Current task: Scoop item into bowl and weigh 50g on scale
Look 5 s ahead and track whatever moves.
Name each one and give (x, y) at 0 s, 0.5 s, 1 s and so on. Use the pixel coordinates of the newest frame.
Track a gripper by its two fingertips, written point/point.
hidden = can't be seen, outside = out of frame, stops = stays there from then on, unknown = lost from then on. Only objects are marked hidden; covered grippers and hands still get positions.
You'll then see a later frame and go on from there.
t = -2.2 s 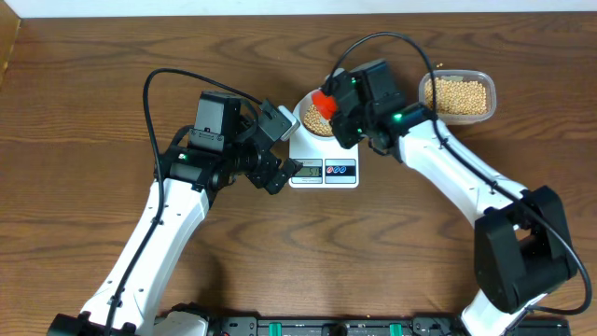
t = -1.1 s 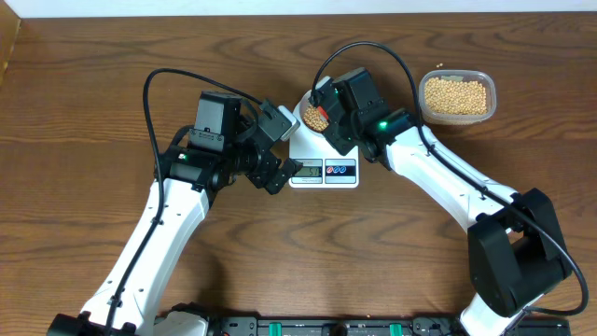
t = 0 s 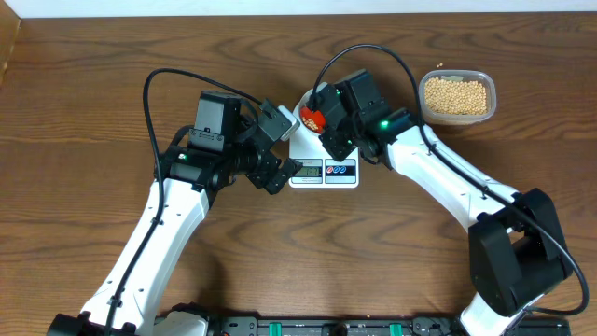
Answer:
red plastic scoop: (319, 120) (323, 117) (326, 114) (326, 110) (326, 106) (326, 103) (326, 102) stops
robot's right gripper: (325, 133)/(325, 133) (332, 128)/(332, 128) (335, 125)/(335, 125) (335, 121)/(335, 121) (335, 120)/(335, 120) (338, 113)/(338, 113) (338, 112)/(338, 112) stops

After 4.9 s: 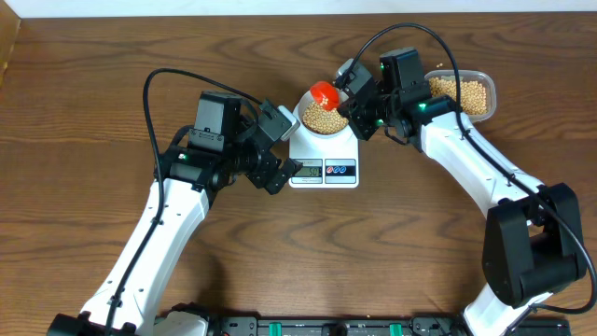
red plastic scoop: (328, 98) (330, 98) (330, 100) (333, 87) (374, 85) (425, 86) (476, 86) (479, 86) (483, 86) (479, 92) (465, 104)
robot's right gripper: (340, 109)/(340, 109) (342, 110)/(342, 110) (342, 111)/(342, 111) (339, 101)/(339, 101) (377, 85)/(377, 85) (439, 81)/(439, 81) (477, 98)/(477, 98) (481, 101)/(481, 101) (484, 104)/(484, 104) (464, 110)/(464, 110) (449, 113)/(452, 117)

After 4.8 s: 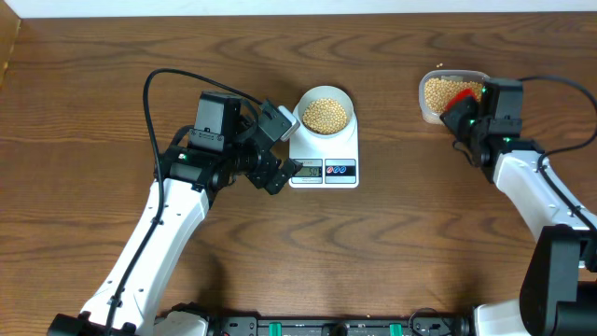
robot's left gripper: (271, 134)/(300, 166) (271, 134)/(300, 166) (271, 134)/(300, 166) (271, 134)/(300, 166) (271, 134)/(300, 166) (271, 134)/(300, 166) (271, 134)/(300, 166) (271, 134)/(300, 166) (271, 134)/(300, 166) (275, 153)/(301, 180) (277, 158)/(304, 182)
robot's right gripper: (452, 112)/(452, 112) (437, 103)/(459, 134) (435, 108)/(467, 133) (449, 123)/(494, 138) (450, 125)/(498, 133) stops

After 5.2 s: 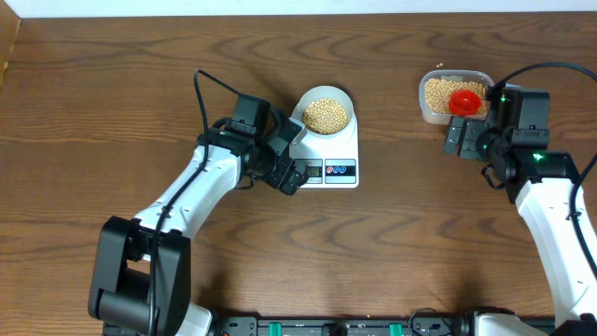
robot's left gripper: (276, 158)/(306, 179) (286, 163)/(320, 182) (287, 167)/(324, 182) (286, 163)/(324, 176) (291, 143)/(329, 158) (293, 137)/(331, 153) (293, 137)/(331, 153) (282, 138)/(320, 157) (229, 127)/(274, 141) (190, 144)/(239, 151) (171, 170)/(221, 172)

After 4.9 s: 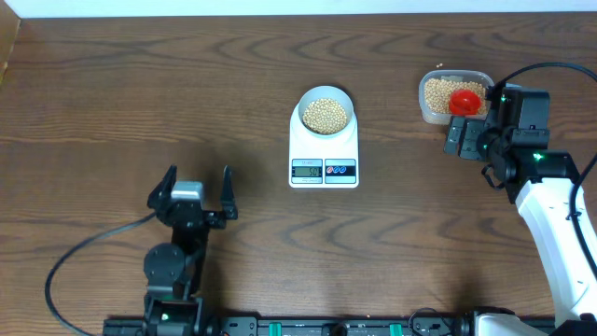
robot's left gripper: (175, 166)/(225, 169) (173, 187)/(220, 185) stops
robot's right gripper: (450, 127)/(499, 135) (450, 127)/(499, 134) (450, 127)/(499, 134) (450, 127)/(499, 134) (450, 127)/(499, 134) (450, 127)/(499, 134) (450, 128)/(499, 135) (463, 126)/(515, 134) (467, 151)/(520, 156) (460, 174)/(512, 179) (456, 186)/(508, 190)

